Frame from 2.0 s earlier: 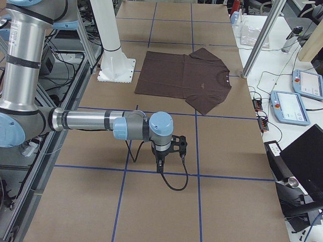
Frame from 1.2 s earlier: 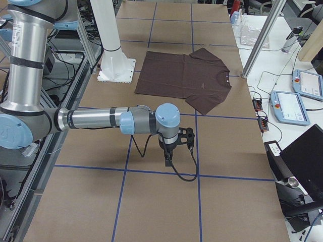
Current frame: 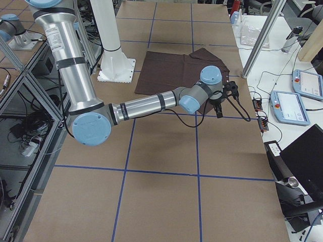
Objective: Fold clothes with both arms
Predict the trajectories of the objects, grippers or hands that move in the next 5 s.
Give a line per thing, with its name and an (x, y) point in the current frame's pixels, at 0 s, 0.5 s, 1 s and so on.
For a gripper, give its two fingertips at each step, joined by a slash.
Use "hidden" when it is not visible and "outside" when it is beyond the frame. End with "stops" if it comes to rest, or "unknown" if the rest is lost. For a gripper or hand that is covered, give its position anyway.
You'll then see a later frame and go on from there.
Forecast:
robot's right gripper: (216, 103)/(219, 117) (215, 98)/(217, 108) (209, 104)/(209, 112) (205, 106)/(206, 113) (204, 109)/(205, 115) (204, 109)/(205, 115) (205, 110)/(205, 110) (208, 95)/(208, 96) (206, 85)/(206, 86) (206, 84)/(206, 85) (210, 75)/(210, 83)

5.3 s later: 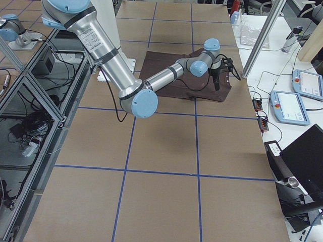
robot's left gripper: outside/(200, 2) (207, 17)/(205, 21) (207, 36)/(207, 38) (204, 44)/(205, 47) (203, 47)/(203, 49) (203, 47)/(203, 50) (203, 49)/(203, 50) (203, 50)/(203, 50) (204, 52)/(204, 52) (200, 58)/(200, 58) (200, 61)/(200, 62)
robot's right gripper: (215, 79)/(217, 89) (219, 95)/(224, 107) (218, 104)/(223, 118) (216, 106)/(221, 120) stops

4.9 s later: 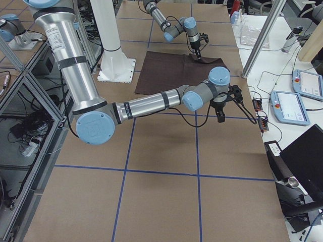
robot's left gripper: (200, 61)/(200, 61) (200, 61)/(201, 62) (197, 54)/(197, 59) (186, 51)/(184, 55) (170, 50)/(169, 54) (155, 50)/(155, 53) (149, 52)/(149, 55) stops
robot's right gripper: (215, 107)/(220, 121) (215, 106)/(219, 119) (204, 92)/(205, 105) (176, 78)/(173, 89) (150, 75)/(146, 85) (145, 75)/(141, 85) (145, 75)/(141, 85) (145, 75)/(141, 85) (145, 75)/(141, 85) (145, 75)/(141, 85) (143, 80)/(138, 88)

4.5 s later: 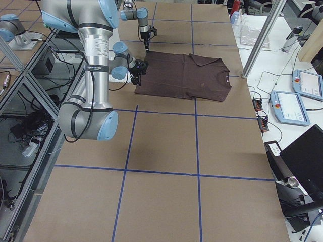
dark brown T-shirt: (183, 77) (183, 76) (183, 76) (183, 76) (183, 76) (182, 76) (182, 75) (176, 71) (172, 68) (176, 69) (180, 70)
robot's left gripper: (148, 53)/(148, 53) (148, 52)/(148, 52) (148, 51)/(148, 51) (147, 51)/(147, 51) (147, 50)/(147, 51) (147, 50)/(147, 50) (142, 41)/(142, 41) (135, 26)/(135, 26) (151, 27)/(151, 27) (171, 30)/(171, 30) (186, 39)/(186, 39)
robot's right gripper: (145, 75)/(141, 85) (143, 80)/(138, 88) (139, 86)/(135, 93) (137, 89)/(133, 95) (137, 90)/(134, 95) (137, 92)/(137, 92) (137, 79)/(137, 80) (132, 63)/(132, 63) (148, 61)/(147, 61) (171, 64)/(170, 65) (191, 75)/(190, 75)

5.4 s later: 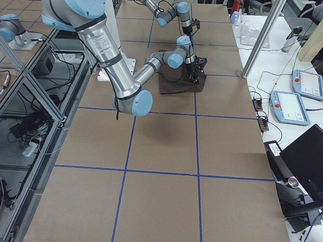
dark brown T-shirt: (181, 72) (181, 72) (181, 72) (181, 72) (181, 72) (181, 72) (181, 72) (181, 72) (181, 72) (187, 68) (193, 63)
robot's left gripper: (191, 46)/(191, 47) (192, 48)/(192, 48) (192, 47)/(192, 49) (190, 41)/(188, 46) (174, 43)/(174, 47) (165, 50)/(165, 52) (162, 51)/(162, 53) (161, 52)/(161, 53) (161, 52)/(161, 53) (175, 46)/(175, 46) (202, 42)/(202, 42)
robot's right gripper: (197, 83)/(197, 83) (198, 86)/(198, 86) (199, 86)/(198, 88) stops

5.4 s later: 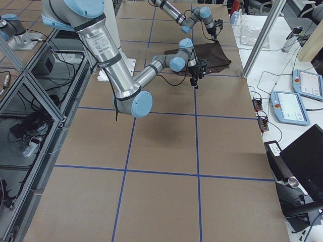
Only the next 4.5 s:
dark brown T-shirt: (199, 59) (199, 59) (199, 59) (199, 59) (199, 59) (199, 59) (197, 62) (195, 66) (188, 72) (182, 77)
robot's left gripper: (217, 43)/(217, 43) (215, 40)/(214, 44) stops
robot's right gripper: (201, 79)/(197, 88) (201, 74)/(197, 83) (201, 68)/(197, 76) (197, 70)/(195, 76) (195, 72)/(193, 76) (194, 74)/(193, 76) (193, 74)/(193, 74) (185, 78)/(185, 78) (168, 87)/(168, 87) (165, 90)/(165, 90)

